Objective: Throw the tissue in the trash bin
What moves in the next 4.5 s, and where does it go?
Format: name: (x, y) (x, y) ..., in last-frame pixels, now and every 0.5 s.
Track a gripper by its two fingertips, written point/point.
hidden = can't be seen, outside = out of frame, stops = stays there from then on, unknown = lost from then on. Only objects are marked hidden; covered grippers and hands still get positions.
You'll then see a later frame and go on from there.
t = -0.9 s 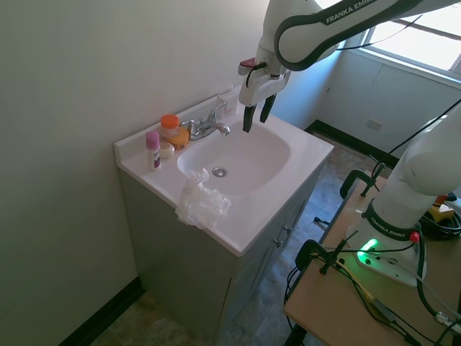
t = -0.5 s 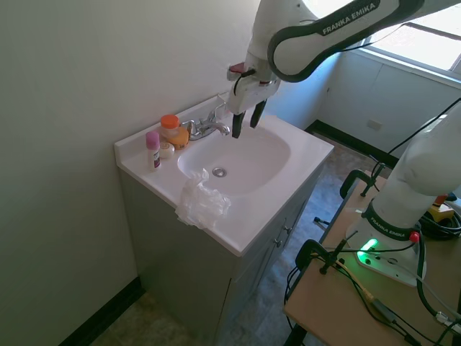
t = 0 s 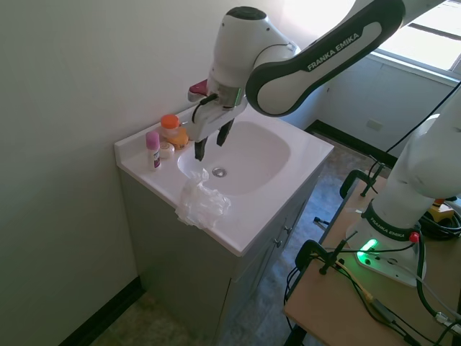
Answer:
crumpled white tissue: (202, 203) (202, 203) (201, 202) (202, 195) (202, 178) (233, 106) (290, 66) (306, 82) (293, 106) (290, 111)
gripper: (217, 142)/(198, 156) (208, 174)/(189, 191) (209, 178)/(190, 195) (205, 182)/(193, 192) (200, 177)/(196, 180) (216, 93)/(216, 93) (308, 41)/(308, 41) (313, 74)/(313, 74) (297, 100)/(297, 100) (294, 103)/(294, 103)

